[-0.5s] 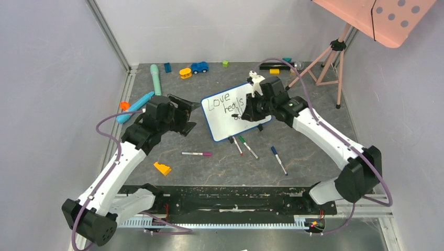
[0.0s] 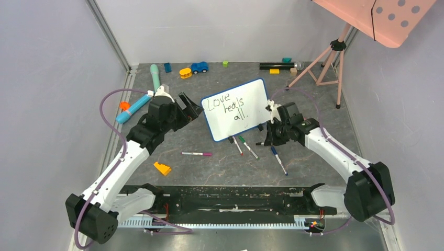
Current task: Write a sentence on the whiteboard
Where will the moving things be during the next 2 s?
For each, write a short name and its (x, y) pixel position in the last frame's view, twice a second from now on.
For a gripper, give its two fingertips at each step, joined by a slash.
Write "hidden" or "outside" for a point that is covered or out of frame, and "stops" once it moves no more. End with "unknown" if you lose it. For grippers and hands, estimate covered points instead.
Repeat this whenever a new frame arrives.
black marker: (271, 144) (262, 151) stops
robot's left gripper: (187, 119)/(202, 109) (179, 127)/(196, 123) (168, 124)/(187, 122) (154, 135)/(172, 132) (157, 126)/(175, 125)
robot's right gripper: (265, 144)/(266, 144) (258, 145)/(272, 144) (283, 127)/(302, 128) (303, 137)/(322, 141) (297, 125)/(317, 126)

